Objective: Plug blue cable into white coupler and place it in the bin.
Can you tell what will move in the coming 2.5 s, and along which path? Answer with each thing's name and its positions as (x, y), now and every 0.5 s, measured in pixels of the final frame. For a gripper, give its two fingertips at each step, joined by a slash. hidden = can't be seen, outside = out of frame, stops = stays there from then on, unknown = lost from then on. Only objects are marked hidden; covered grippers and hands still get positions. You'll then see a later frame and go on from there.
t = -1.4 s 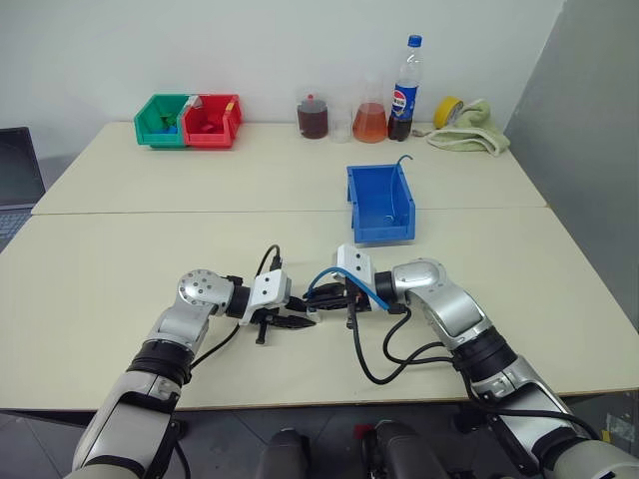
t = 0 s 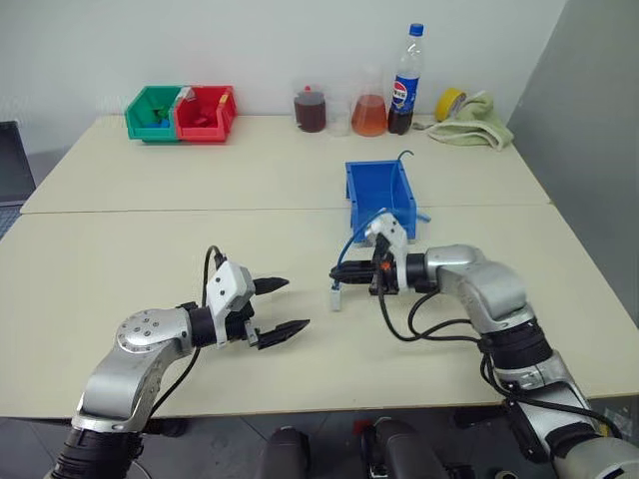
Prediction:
blue cable: (370, 226) (399, 145) (393, 145) (377, 163) (356, 179) (335, 196)
white coupler: (335, 299) (363, 227) (374, 210) (378, 214) (381, 217) (384, 220)
left gripper: (290, 281)/(310, 321) (310, 244)/(339, 280) (317, 231)/(349, 263) (317, 227)/(349, 257) (317, 224)/(349, 254) (316, 221)/(348, 250)
right gripper: (330, 269)/(329, 275) (362, 198)/(361, 203) (374, 184)/(373, 189) (374, 186)/(376, 192) (371, 184)/(377, 193) (367, 183)/(377, 194)

